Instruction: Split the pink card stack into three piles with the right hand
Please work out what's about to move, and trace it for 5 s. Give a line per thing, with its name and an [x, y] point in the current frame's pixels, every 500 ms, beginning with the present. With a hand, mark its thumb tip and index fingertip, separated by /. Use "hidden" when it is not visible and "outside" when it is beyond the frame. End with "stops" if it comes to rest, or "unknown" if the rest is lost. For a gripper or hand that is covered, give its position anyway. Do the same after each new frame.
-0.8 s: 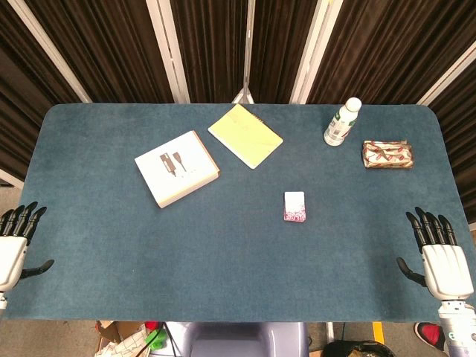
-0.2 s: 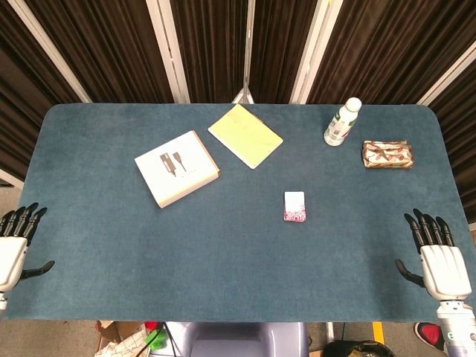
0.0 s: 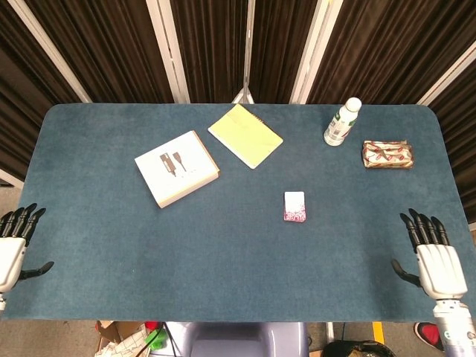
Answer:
pink card pile: [295, 205] [295, 205] [295, 205] [295, 205] [295, 205] [295, 205] [293, 205] [292, 205] [314, 207] [329, 212] [326, 214]
right robot hand: [393, 260]/[401, 214] [356, 238]/[359, 191] [310, 229]/[310, 185] [292, 225]/[292, 184] [289, 223]/[291, 186] [292, 223]/[295, 188] [292, 222]/[295, 189] [291, 221]/[295, 188] [313, 223]/[317, 190] [329, 229]/[332, 195] [327, 233]/[330, 197]

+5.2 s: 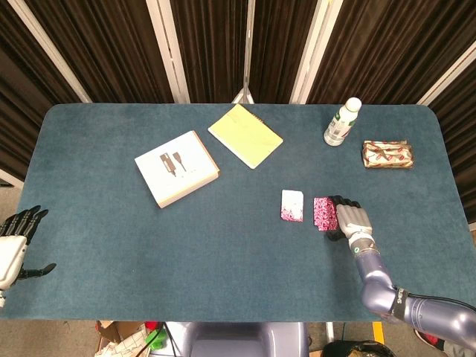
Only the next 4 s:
pink card pile: [292, 205] [292, 205] [292, 205] [292, 205] [291, 205] [289, 205] [274, 212] [254, 227] [249, 237]
right robot hand: [326, 234]/[329, 196] [308, 225]/[304, 186] [297, 224]/[292, 188] [296, 223]/[290, 188] [295, 222]/[290, 189] [292, 222]/[288, 189] [279, 230]/[273, 195] [262, 244]/[252, 209] [257, 254]/[246, 219]

